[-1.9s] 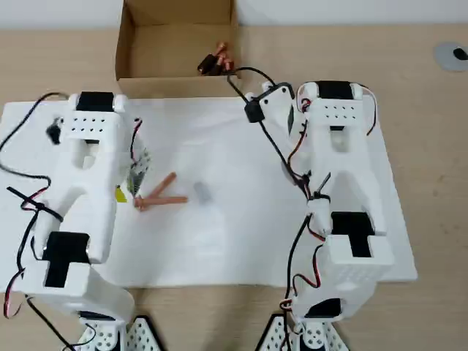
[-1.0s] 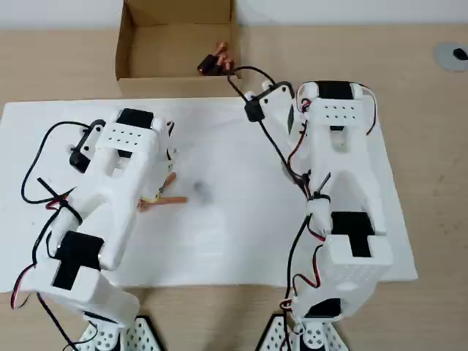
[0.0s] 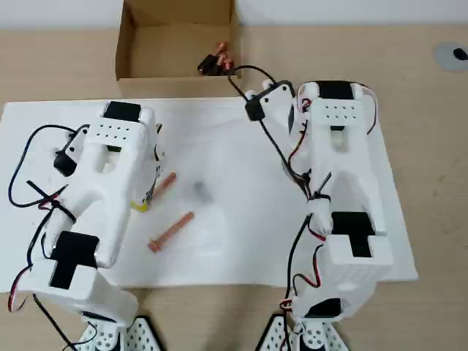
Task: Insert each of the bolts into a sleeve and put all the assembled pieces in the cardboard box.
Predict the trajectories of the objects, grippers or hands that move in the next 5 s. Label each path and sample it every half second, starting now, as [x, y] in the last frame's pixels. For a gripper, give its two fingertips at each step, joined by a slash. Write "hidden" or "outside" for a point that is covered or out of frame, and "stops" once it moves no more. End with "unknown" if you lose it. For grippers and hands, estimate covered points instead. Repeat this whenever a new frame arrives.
copper bolt: [156, 192] [156, 192] [156, 192] [156, 192] [156, 193] [153, 186] [141, 165] [119, 142] [109, 146] [106, 157] [110, 183]
left gripper: [140, 211]/[146, 208] [148, 218]/[159, 213] [125, 189]/[154, 167] [135, 175]/[160, 192] [141, 181]/[160, 195] [146, 181]/[157, 190] [135, 165]/[147, 171] [115, 152]/[128, 149] [112, 162]/[122, 146] [117, 168]/[119, 152] [122, 191]/[124, 177]
right gripper: [294, 183]/[303, 174] [298, 182]/[308, 173] [304, 182]/[314, 173] stops

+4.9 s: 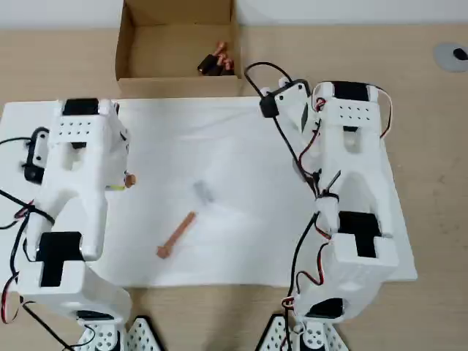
copper bolt: [109, 181] [114, 192] [114, 187] [115, 183] [115, 180] [115, 180] [115, 180] [115, 181] [115, 175] [116, 167] [117, 159]
left gripper: [121, 189]/[123, 175] [127, 200]/[127, 184] [112, 198]/[125, 169] [97, 197]/[122, 153] [85, 194]/[132, 172] [88, 177]/[127, 188] [102, 158]/[127, 194] [116, 161]/[129, 197] [123, 164]/[129, 183] [121, 154]/[130, 178] [119, 144]/[131, 174]
right gripper: [304, 182]/[314, 173] [304, 182]/[314, 173] [307, 182]/[317, 173] [310, 182]/[319, 173] [313, 182]/[323, 173] [314, 181]/[324, 172] [315, 179]/[325, 170] [307, 173]/[319, 165] [307, 173]/[319, 165] [306, 175]/[318, 167] [306, 176]/[318, 169]

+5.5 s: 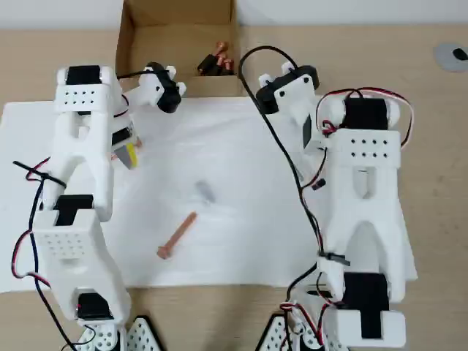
copper bolt: [118, 151] [116, 149] [115, 146] [114, 145] [115, 146] [116, 148] [115, 143] [104, 102] [92, 66] [110, 88] [124, 164]
left gripper: [117, 135]/[132, 169] [119, 133]/[131, 160] [121, 132]/[129, 150] [122, 132]/[128, 146] [123, 134]/[129, 148] [124, 137]/[131, 152] [124, 131]/[131, 143] [108, 90]/[118, 97] [82, 56]/[94, 51] [95, 72]/[108, 66] [112, 150]/[130, 150]
right gripper: [305, 178]/[317, 171] [305, 178]/[317, 171] [305, 178]/[317, 171] [305, 178]/[317, 171] [305, 178]/[317, 171] [305, 178]/[317, 171] [305, 178]/[317, 171] [301, 176]/[313, 169] [274, 160]/[286, 152] [228, 138]/[241, 126] [196, 164]/[209, 152]

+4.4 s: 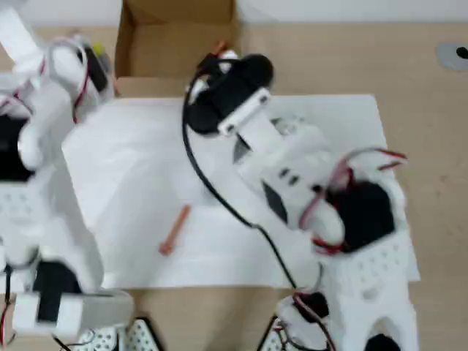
copper bolt: [107, 73] [121, 149] [129, 205] [115, 187] [129, 185] [151, 188] [155, 190] [158, 190] [159, 189] [167, 185] [188, 178]
black sleeve: hidden hidden hidden [197, 171] [187, 184] [175, 200] [173, 203] [173, 203] [173, 203] [179, 198] [194, 186]
left gripper: [92, 57]/[104, 50] [108, 134]/[125, 133] [117, 193]/[139, 196] [96, 180]/[122, 176] [109, 180]/[135, 176] [131, 183]/[156, 179] [136, 184]/[161, 182] [141, 183]/[164, 182] [144, 181]/[166, 182] [138, 186]/[162, 190] [130, 200]/[156, 209]
right gripper: [234, 133]/[247, 121] [202, 159]/[215, 147] [178, 179]/[192, 165] [185, 175]/[199, 159] [177, 187]/[190, 170] [165, 203]/[177, 185] [163, 206]/[174, 188] [164, 206]/[174, 188] [165, 206]/[174, 188] [170, 200]/[181, 183] [184, 186]/[198, 170]

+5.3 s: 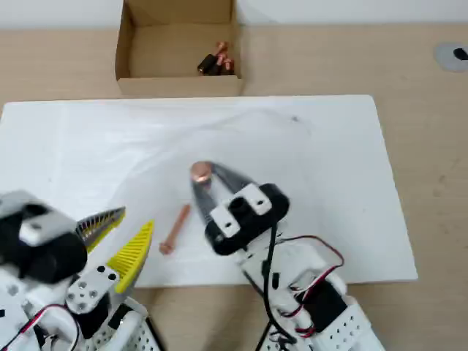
copper bolt: [201, 173] [235, 120] [237, 72] hidden hidden hidden hidden [204, 53] stops
black sleeve: [203, 179] [234, 159] hidden hidden hidden hidden [196, 58] stops
left gripper: [124, 209]/[153, 220] [142, 200]/[170, 205] [143, 195]/[174, 188] [141, 198]/[176, 179] [143, 195]/[177, 176] [145, 195]/[179, 175] [142, 198]/[177, 175] [144, 218]/[182, 196] [151, 229]/[187, 218] [159, 225]/[190, 226] [165, 224]/[191, 233]
right gripper: [192, 178]/[208, 162] [225, 126]/[243, 115] [223, 61]/[240, 54] [211, 31]/[225, 25] [201, 39]/[214, 34] [196, 50]/[209, 46] [192, 56]/[212, 46] [199, 45]/[223, 34] [221, 40]/[245, 30] [235, 40]/[260, 30] [238, 39]/[263, 29]

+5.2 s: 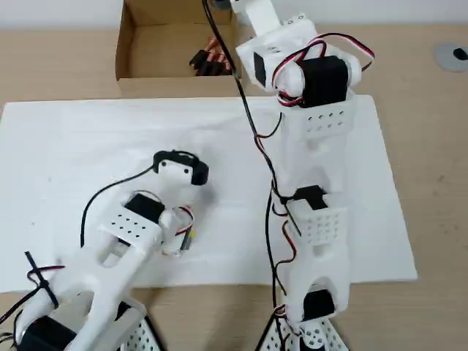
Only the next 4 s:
copper bolt: [175, 230] [171, 217] [166, 203] hidden hidden [148, 205] stops
left gripper: [168, 225]/[190, 235] [163, 213]/[180, 225] [158, 201]/[170, 216] [151, 199]/[158, 213] [142, 199]/[146, 213] [138, 195]/[143, 211] [125, 203]/[145, 179] [121, 214]/[143, 163] [126, 218]/[140, 170]
right gripper: [238, 39]/[263, 29] [238, 39]/[263, 29] [238, 39]/[263, 29] [250, 38]/[275, 29] [265, 36]/[291, 29] [271, 35]/[297, 29] [271, 35]/[297, 29] [282, 36]/[308, 31] [297, 37]/[323, 34]

